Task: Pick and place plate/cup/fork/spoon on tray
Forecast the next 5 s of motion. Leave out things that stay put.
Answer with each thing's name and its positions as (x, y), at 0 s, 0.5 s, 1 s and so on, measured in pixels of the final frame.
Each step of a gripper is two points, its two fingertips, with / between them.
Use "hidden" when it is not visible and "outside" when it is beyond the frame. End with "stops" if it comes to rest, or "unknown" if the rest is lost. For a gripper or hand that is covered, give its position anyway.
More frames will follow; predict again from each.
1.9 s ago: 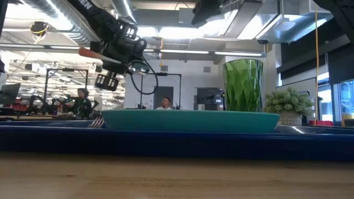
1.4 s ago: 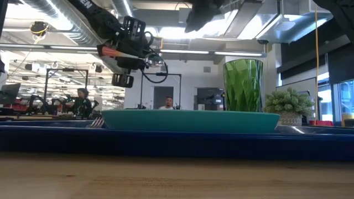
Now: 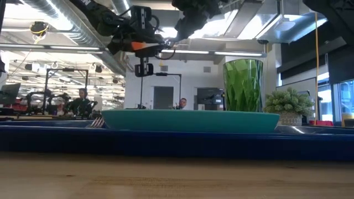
spoon with orange handle: (152, 45) (155, 42) (156, 41) (156, 44) (156, 46) (157, 46) (158, 47) (159, 43) (135, 33) (120, 58) (108, 91)
robot's left gripper: (163, 43)/(163, 43) (164, 42)/(164, 41) (167, 37)/(167, 37) (167, 41)/(167, 40) (167, 44)/(167, 44) (167, 45)/(167, 44) (168, 51)/(168, 47) (161, 52)/(161, 48) (151, 56)/(151, 52) (147, 42)/(147, 39) (149, 41)/(149, 38)
robot's right gripper: (178, 38)/(175, 41) (178, 40)/(175, 42) (176, 46)/(175, 47) (176, 45)/(174, 48) (176, 43)/(174, 46) (174, 43)/(174, 44) (175, 44)/(175, 44) (178, 44)/(178, 44) (158, 36)/(158, 36) (145, 52)/(145, 52) (138, 82)/(138, 82)

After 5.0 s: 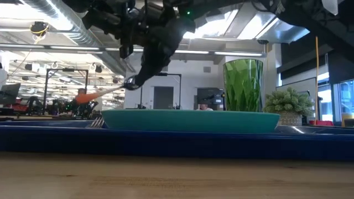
spoon with orange handle: (108, 91) (108, 107) (106, 118) (105, 120) (107, 121) (108, 123) (115, 124) (115, 127) (115, 128) hidden hidden
robot's left gripper: (149, 41)/(149, 38) (149, 43)/(150, 40) (149, 43)/(150, 40) (149, 43)/(150, 40) (150, 43)/(150, 40) (149, 43)/(150, 40) (149, 43)/(150, 40) (149, 43)/(150, 40) (150, 43)/(150, 40) (139, 53)/(139, 50) (120, 66)/(120, 66)
robot's right gripper: (138, 82)/(138, 82) (137, 103)/(137, 103) (136, 112)/(136, 112) (137, 123)/(137, 123) (137, 126)/(137, 126) (139, 129)/(138, 129) (143, 128)/(143, 128) (143, 127)/(140, 126) (136, 113)/(133, 113) (152, 86)/(151, 86) (163, 22)/(163, 22)

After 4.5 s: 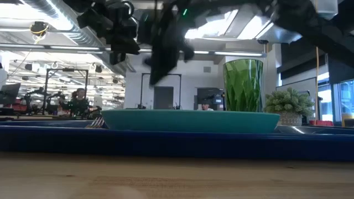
robot's left gripper: (139, 53)/(139, 50) (120, 66)/(120, 66) (117, 105)/(117, 105) (121, 116)/(121, 115) (141, 114)/(141, 114) (143, 118)/(142, 118) (141, 120)/(141, 120) (141, 119)/(140, 118) (141, 121)/(141, 121) (139, 129)/(139, 128) (140, 129)/(140, 128)
robot's right gripper: (152, 86)/(151, 86) (163, 22)/(163, 22) (179, 0)/(179, 0) (180, 5)/(180, 5) (180, 5)/(180, 5) (183, 7)/(183, 7) (185, 8)/(185, 9) stops

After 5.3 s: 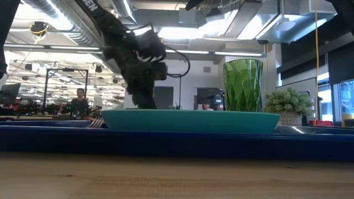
spoon with orange handle: (112, 123) hidden hidden hidden hidden hidden hidden hidden hidden (101, 108) (90, 111)
robot's left gripper: (156, 116)/(156, 115) (131, 119)/(131, 118) (140, 119)/(138, 118) (139, 128)/(138, 128) (140, 121)/(139, 121) (141, 123)/(139, 123) (141, 129)/(140, 129) (141, 129)/(141, 129) (140, 113)/(140, 113) (121, 111)/(121, 111) (103, 111)/(103, 111)

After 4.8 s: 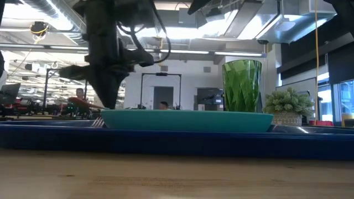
spoon with orange handle: (98, 107) (76, 116) hidden hidden hidden hidden hidden hidden hidden (93, 128) (93, 127)
teal plate: (187, 121) (187, 121) (187, 121) (192, 121) (198, 122) (201, 121) (202, 121) (204, 121) (211, 121) (218, 122) (221, 122)
robot's left gripper: (112, 110)/(112, 110) (91, 119)/(91, 119) (101, 128)/(102, 128) (100, 129)/(101, 129) (106, 129)/(111, 129) (111, 129)/(116, 128) (106, 124)/(111, 123) (122, 122)/(127, 121) (129, 125)/(134, 124) (107, 131)/(112, 131) (106, 133)/(106, 133)

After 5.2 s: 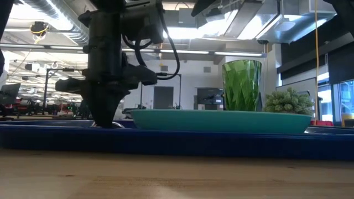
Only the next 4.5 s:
spoon with orange handle: (93, 127) (111, 104) (113, 65) (135, 29) (139, 27) (143, 24) (140, 20) (137, 23) (117, 46) (88, 81)
teal plate: (221, 122) (226, 120) (244, 122) stops
robot's left gripper: (103, 132)/(104, 132) (118, 109)/(118, 109) (128, 70)/(128, 70) (150, 28)/(150, 28) (153, 17)/(153, 17) (154, 22)/(154, 22) (153, 18)/(153, 18) (153, 14)/(153, 14) (137, 49)/(137, 49) (108, 78)/(108, 78)
robot's right gripper: (193, 16)/(192, 16) (194, 17)/(194, 17) (195, 16)/(195, 16) (187, 10)/(183, 11) (174, 17)/(169, 17) (175, 20)/(170, 19) (173, 19)/(169, 18) (173, 20)/(168, 19) (173, 25)/(169, 24) (170, 24)/(167, 22)

